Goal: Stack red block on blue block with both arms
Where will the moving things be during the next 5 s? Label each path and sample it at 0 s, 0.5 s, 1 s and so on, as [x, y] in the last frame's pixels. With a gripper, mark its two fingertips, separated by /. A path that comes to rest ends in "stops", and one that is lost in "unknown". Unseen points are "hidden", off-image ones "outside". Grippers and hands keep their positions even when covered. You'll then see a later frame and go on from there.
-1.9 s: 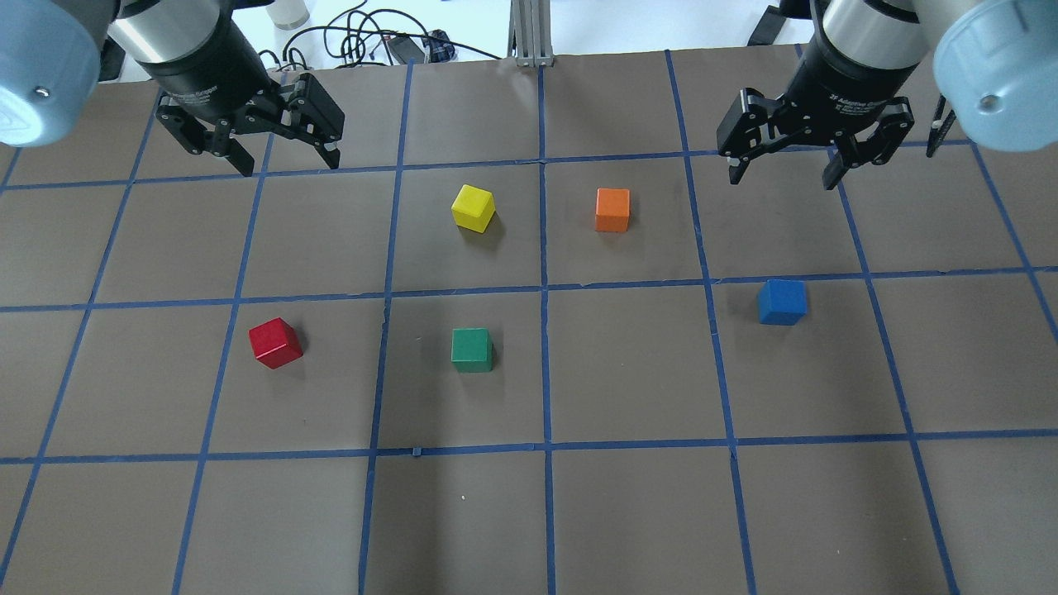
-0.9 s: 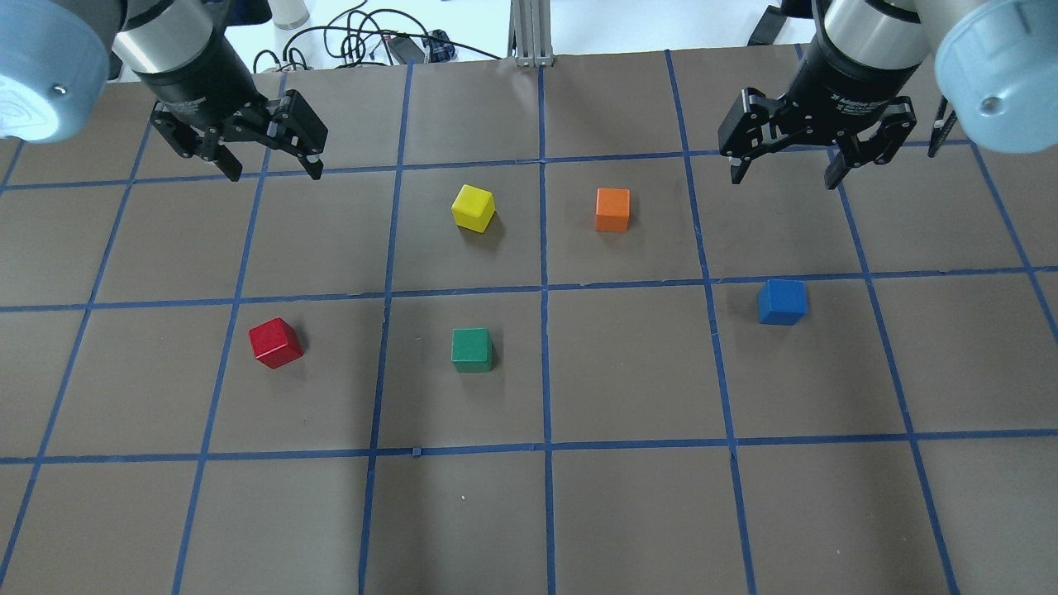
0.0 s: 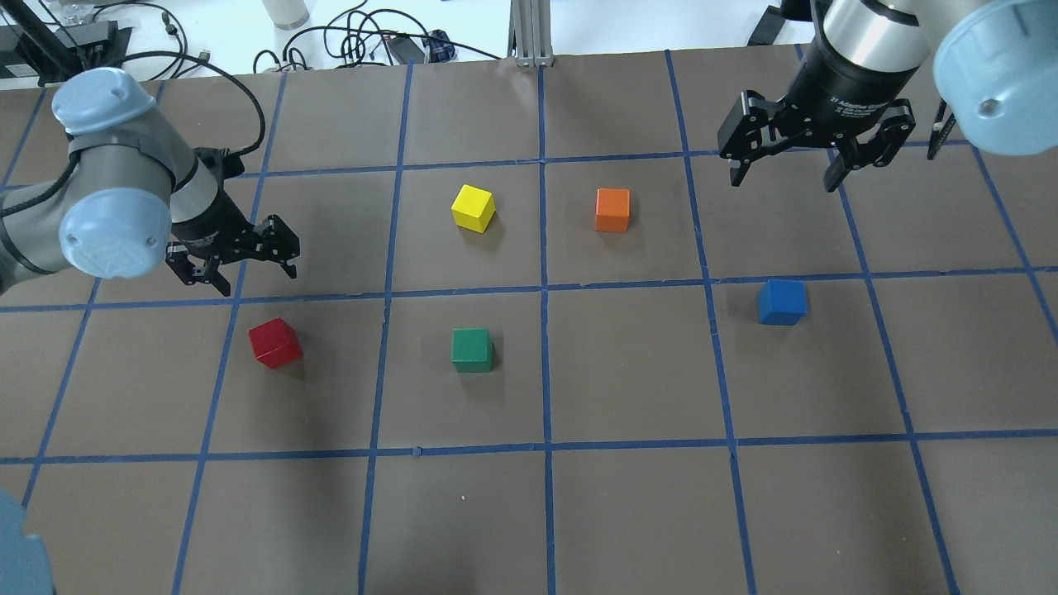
red block: [274, 342] [274, 342] [274, 340] [273, 321] [396, 266] [511, 276] [571, 303] [583, 315] stops
robot's left gripper: [231, 289]/[291, 273] [247, 329]/[305, 310] [246, 342]/[303, 324] [255, 320]/[290, 310] [365, 239]/[401, 236] [502, 272]/[538, 271] [559, 303]/[594, 302] [566, 310]/[607, 310] [490, 266]/[553, 263] [336, 216]/[409, 213] [259, 211]/[339, 202]
robot's right gripper: [738, 179]/[824, 184] [738, 180]/[823, 185] [738, 180]/[823, 185] [738, 180]/[823, 185] [738, 180]/[824, 185] [738, 179]/[824, 185] [738, 180]/[824, 185] [739, 180]/[825, 185] [737, 182]/[822, 187] [684, 220]/[765, 228] [603, 265]/[673, 273]

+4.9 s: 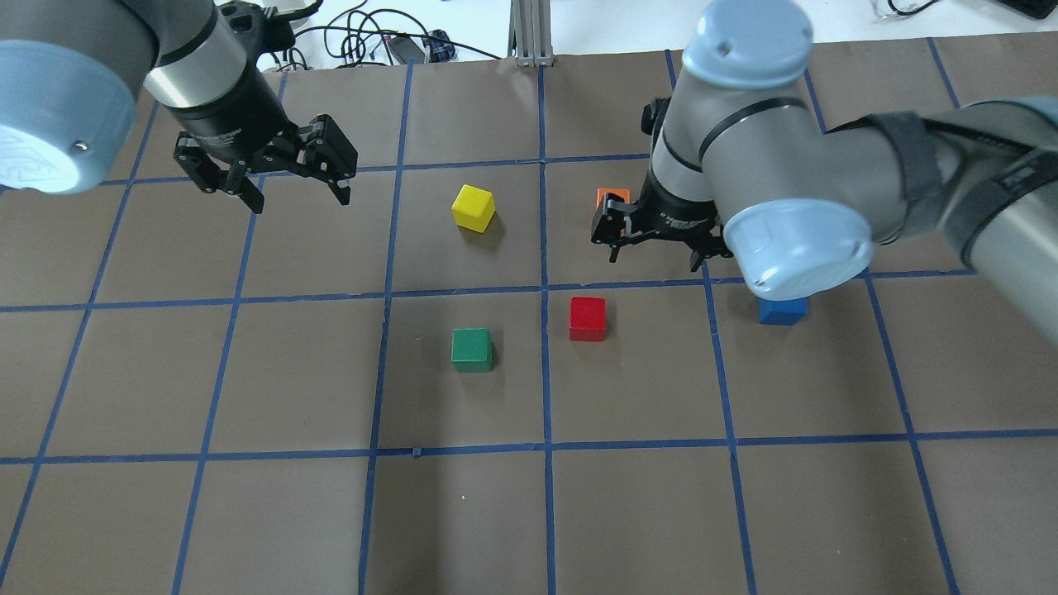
red block: [587, 319] [587, 319] [587, 319] [587, 319] [590, 317] [672, 299] [774, 285] [804, 286] stops
robot's left gripper: [267, 208]/[346, 200] [270, 221]/[349, 211] [307, 227]/[385, 217] stops
robot's right gripper: [620, 254]/[693, 263] [590, 283]/[656, 290] [582, 289]/[644, 297] [559, 294]/[617, 306] [566, 302]/[606, 311] [639, 286]/[676, 288] [764, 268]/[804, 268] [784, 277]/[824, 278] [779, 268]/[818, 269] stops

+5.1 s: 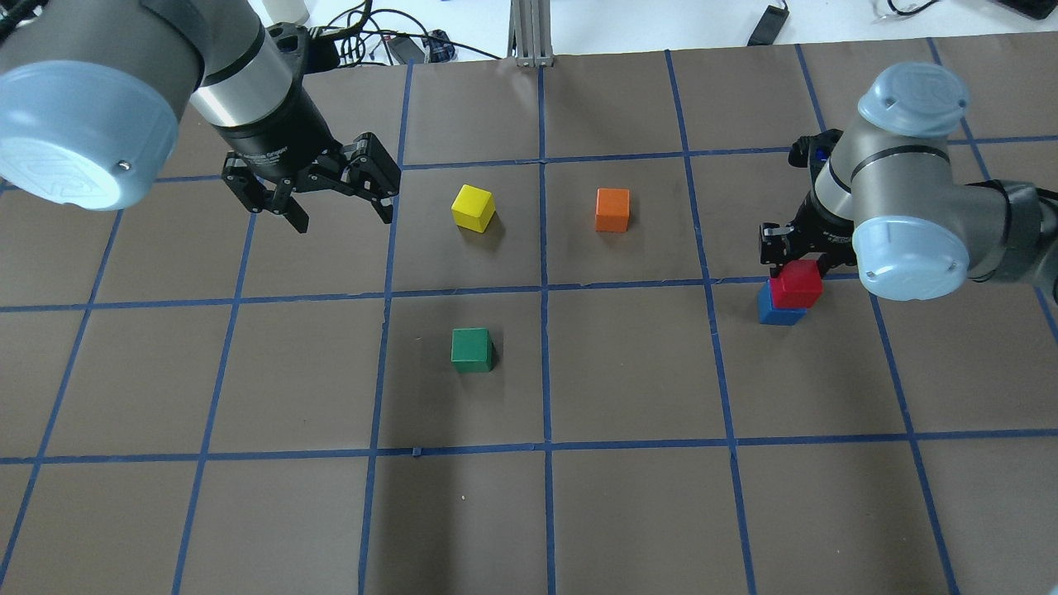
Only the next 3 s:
robot's left gripper: [310, 226]/[387, 217] [310, 227]/[387, 217] [310, 226]/[387, 217] [309, 226]/[387, 216] [306, 220]/[385, 211] [297, 208]/[378, 200] [288, 210]/[369, 203]
robot's right gripper: [777, 270]/[816, 271] [776, 272]/[814, 274] [775, 274]/[817, 275] [778, 250]/[836, 250] [786, 194]/[866, 196] [714, 198]/[800, 203] [725, 167]/[811, 174]

